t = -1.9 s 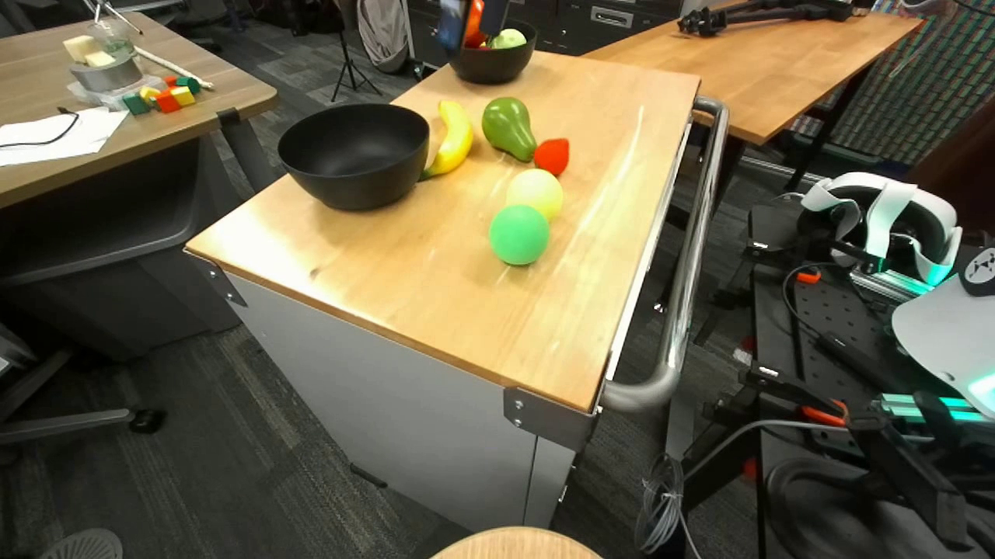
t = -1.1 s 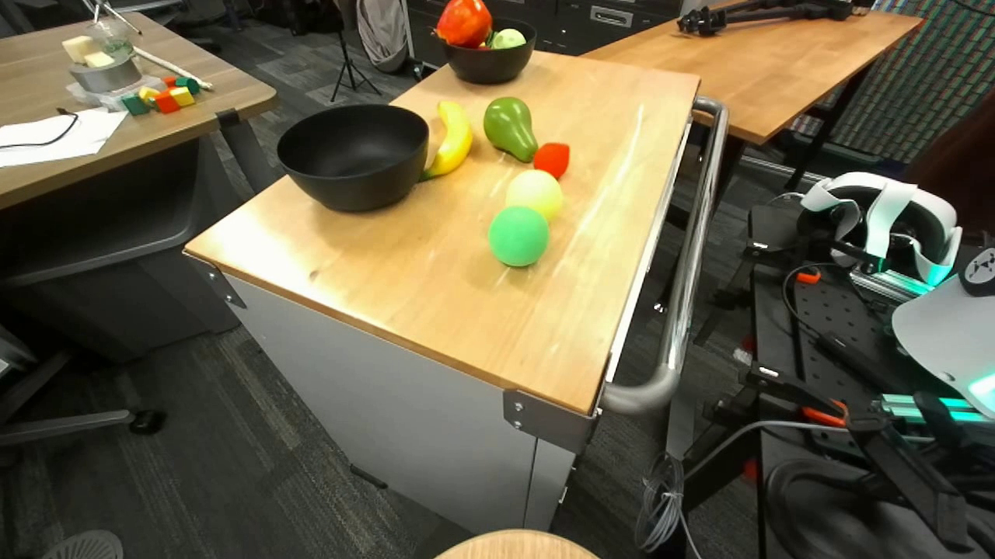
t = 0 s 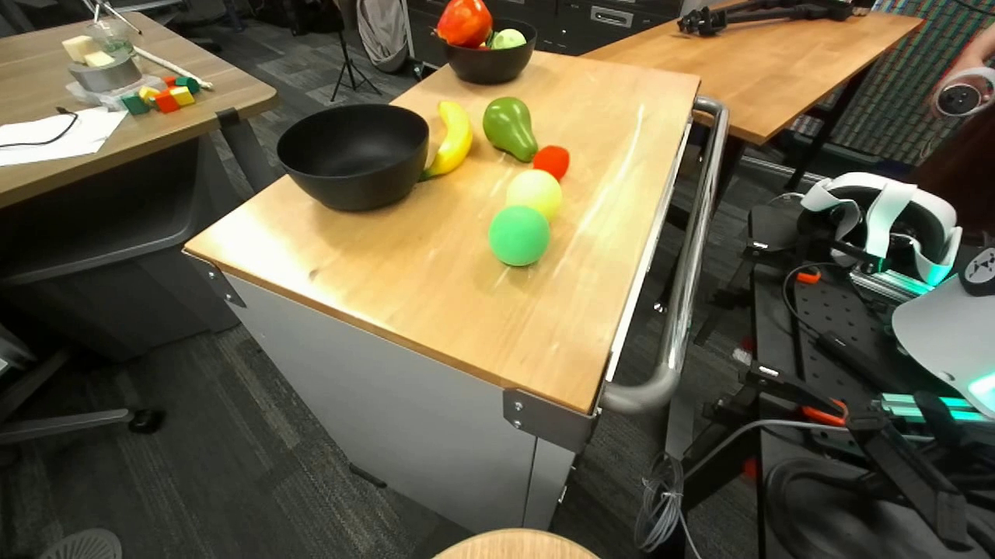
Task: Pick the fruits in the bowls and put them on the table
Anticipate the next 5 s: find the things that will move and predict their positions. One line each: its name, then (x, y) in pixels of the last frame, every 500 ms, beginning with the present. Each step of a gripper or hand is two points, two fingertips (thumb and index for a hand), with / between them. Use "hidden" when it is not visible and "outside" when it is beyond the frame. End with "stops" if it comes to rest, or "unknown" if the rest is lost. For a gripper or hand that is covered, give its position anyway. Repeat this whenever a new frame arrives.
red tomato: (463, 22) (463, 22) (465, 23) (466, 18) hidden hidden (522, 33) (536, 71) (539, 79) (538, 82) (550, 82)
human hand: (958, 78)/(934, 102) (964, 96)/(941, 117) (970, 105)/(945, 125) outside outside outside outside outside outside (930, 26)/(920, 44) (931, 56)/(924, 74)
gripper: outside outside (499, 15)/(447, 12) (492, 24)/(448, 20) outside outside (548, 37)/(503, 31) (565, 67)/(521, 61) outside outside outside

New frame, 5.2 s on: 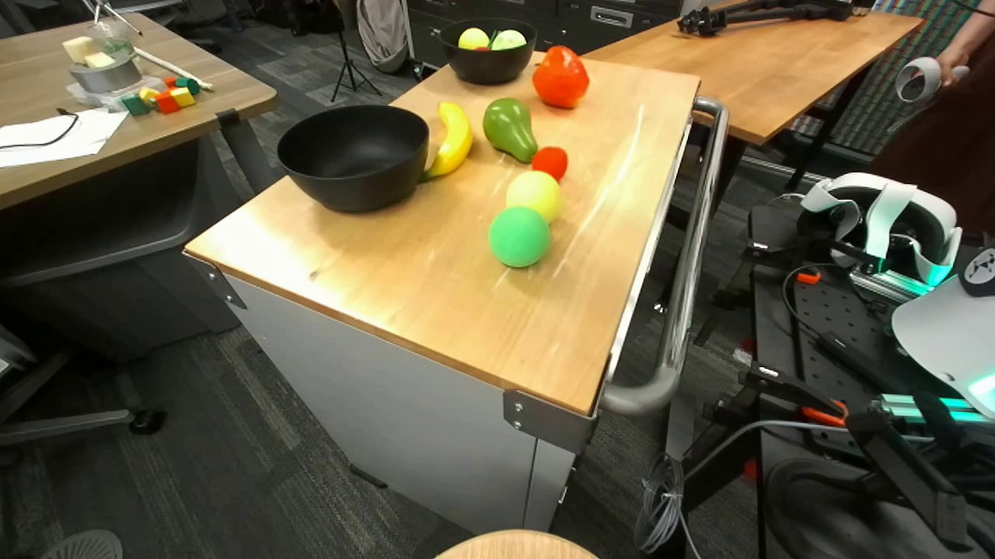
human hand: (936, 68)/(930, 87) (937, 95)/(934, 112) (947, 104)/(944, 122) (957, 111)/(954, 131) (972, 121)/(962, 140) outside outside outside outside outside outside
gripper: outside outside (517, 5)/outside (519, 20)/(476, 15) (521, 28)/(479, 25) (518, 35)/(478, 35) (511, 46)/(483, 46) (516, 56)/(479, 57) (520, 48)/(471, 49) (533, 43)/(485, 44) (533, 45)/(488, 43)

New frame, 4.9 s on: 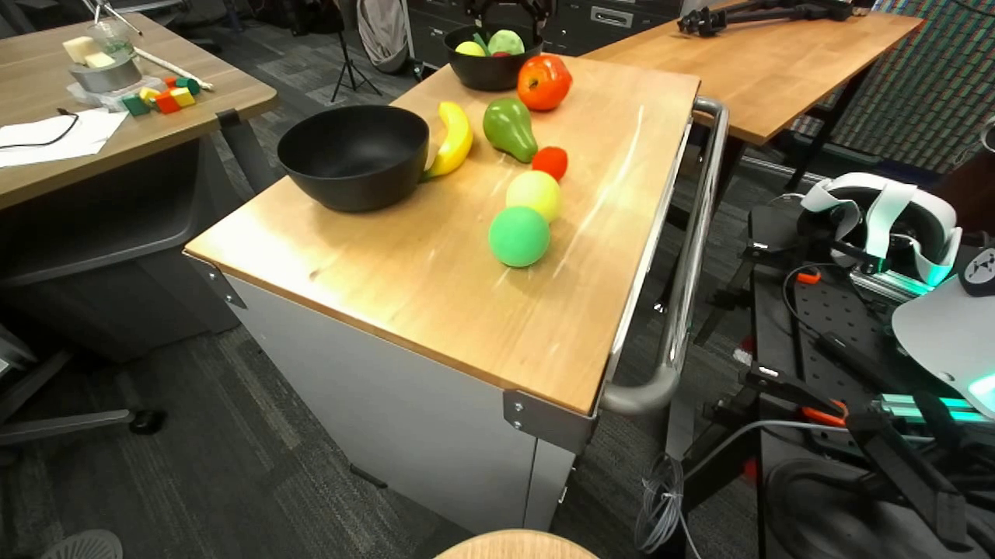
pale green cabbage: (505, 48) (501, 47) (485, 19) (502, 18) (542, 36) (581, 53) (599, 59) stops
human hand: outside outside outside outside outside outside outside outside (980, 39)/(969, 59) (963, 68)/(945, 89) (963, 89)/(942, 110)
gripper: (535, 43)/(490, 42) (518, 53)/(487, 50) (492, 32)/(474, 27) outside (597, 35)/(586, 32) (612, 58)/(596, 55) outside outside outside outside outside

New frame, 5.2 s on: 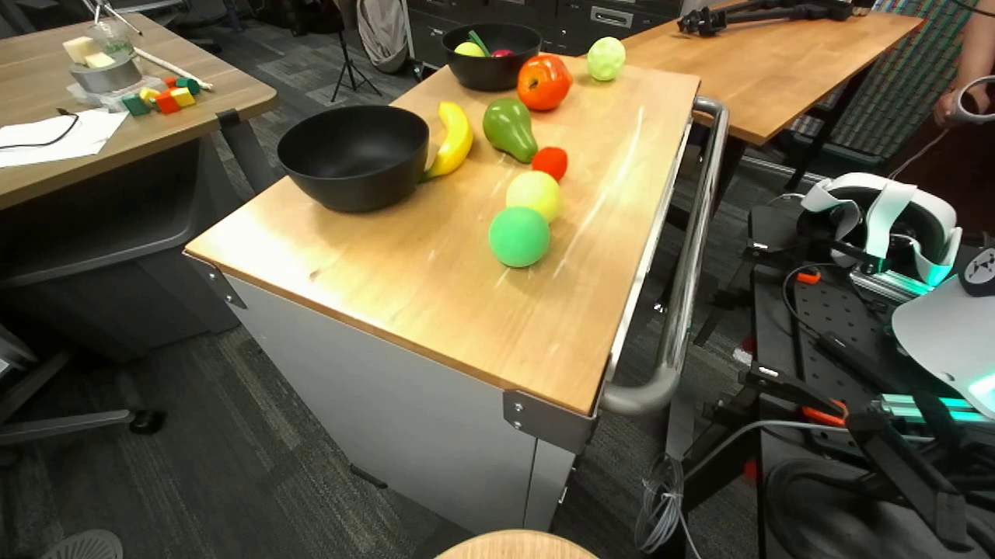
red radish with green leaves: (494, 54) (494, 54) (496, 54) (499, 53) (480, 32) (476, 2) (536, 31) (568, 68) (578, 83) stops
yellow lemon: (470, 56) (470, 56) (469, 56) (467, 54) (460, 49) (499, 54) (468, 54) (478, 59) stops
human hand: (964, 96)/(944, 116) (967, 112)/(947, 132) (965, 116)/(945, 137) (970, 106)/(952, 126) outside outside outside outside outside (954, 5)/(939, 22) outside
gripper: (529, 7)/(486, 6) (515, 29)/(476, 29) (500, 46)/(466, 46) (486, 50)/(479, 50) (468, 23)/(467, 23) outside outside (567, 68)/(565, 68) (575, 45)/(557, 53) outside outside

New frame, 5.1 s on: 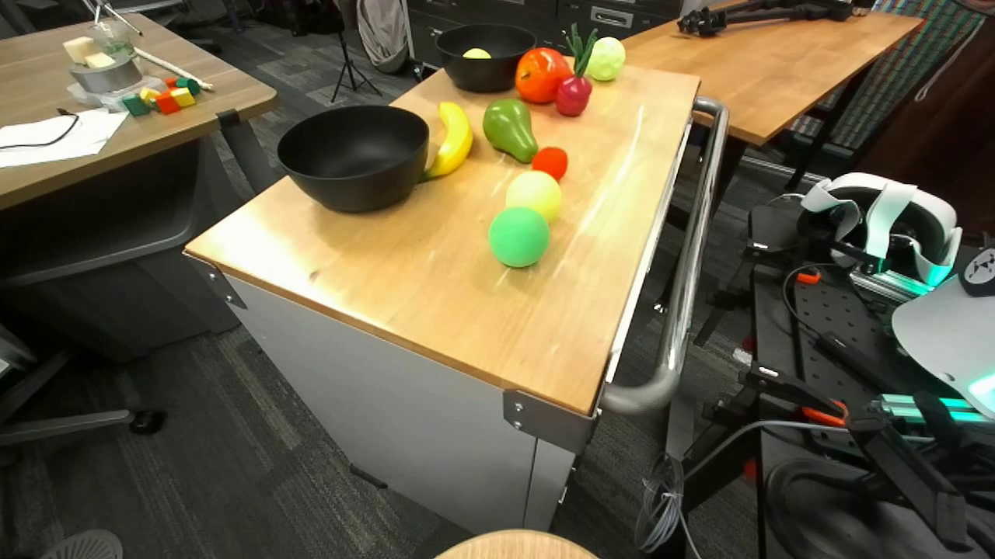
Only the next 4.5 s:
red radish with green leaves: (575, 82) (575, 82) (575, 82) (575, 82) (575, 82) (575, 82) (575, 82) (593, 85) (630, 90) (665, 95)
yellow lemon: (477, 62) (477, 62) (477, 62) (478, 62) (482, 62) (487, 50) (498, 26) (526, 30) (556, 71) (585, 109)
human hand: outside (967, 30)/(950, 54) (964, 50)/(947, 75) (967, 63)/(949, 89) (972, 70)/(953, 95) (970, 56)/(953, 81) outside outside outside outside
gripper: outside outside (517, 22)/(477, 23) (506, 44)/(466, 46) (503, 61)/(468, 64) (497, 61)/(477, 63) (492, 0)/(471, 0) (549, 48)/(535, 53) (584, 99)/(574, 113) (580, 55)/(567, 77)

